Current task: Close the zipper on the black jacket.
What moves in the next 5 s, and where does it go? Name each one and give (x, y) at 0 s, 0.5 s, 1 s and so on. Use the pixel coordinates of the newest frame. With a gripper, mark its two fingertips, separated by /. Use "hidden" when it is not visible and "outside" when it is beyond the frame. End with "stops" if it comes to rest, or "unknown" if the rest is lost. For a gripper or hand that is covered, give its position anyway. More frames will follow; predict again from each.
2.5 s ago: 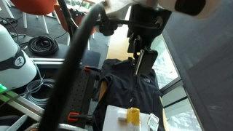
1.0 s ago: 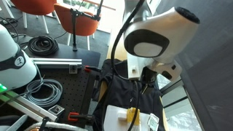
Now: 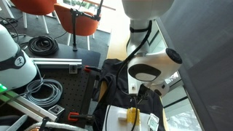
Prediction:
zipper pull: (131, 100) (131, 100) hidden hidden hidden hidden hidden (132, 97) (132, 91) (133, 83) (133, 75)
gripper: (137, 101)/(135, 88) (134, 103)/(132, 90) (136, 103)/(134, 90) (135, 104)/(134, 91) (135, 106)/(133, 94) (134, 103)/(133, 99) (134, 101)/(134, 100) (134, 95)/(134, 94) (134, 90)/(133, 89) (134, 83)/(133, 82) (134, 75)/(134, 74)

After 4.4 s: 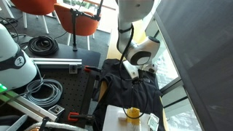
zipper pull: (133, 85) (133, 77) (133, 71) (132, 65) (132, 62) (131, 60) (131, 59) (130, 61) (130, 62) (130, 62) hidden
small white block: (122, 116) (122, 116) (122, 115) (122, 114) (122, 113) (122, 111) stops
silver metal bracket: (153, 122) (153, 122) (153, 121) (152, 119) (152, 117) (152, 115) stops
gripper: (134, 84)/(133, 84) (134, 77)/(134, 76) (134, 68)/(133, 67) (133, 62)/(132, 62) (133, 59)/(133, 58) (131, 55)/(131, 55) (130, 56)/(130, 55) (130, 59)/(129, 59) (131, 65)/(130, 63) (132, 72)/(129, 65) (132, 78)/(128, 68)

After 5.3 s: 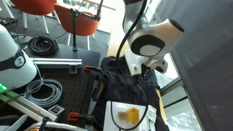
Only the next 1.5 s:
gripper: (134, 85)/(130, 72) (141, 82)/(135, 67) (141, 72)/(134, 57) (140, 73)/(133, 58)

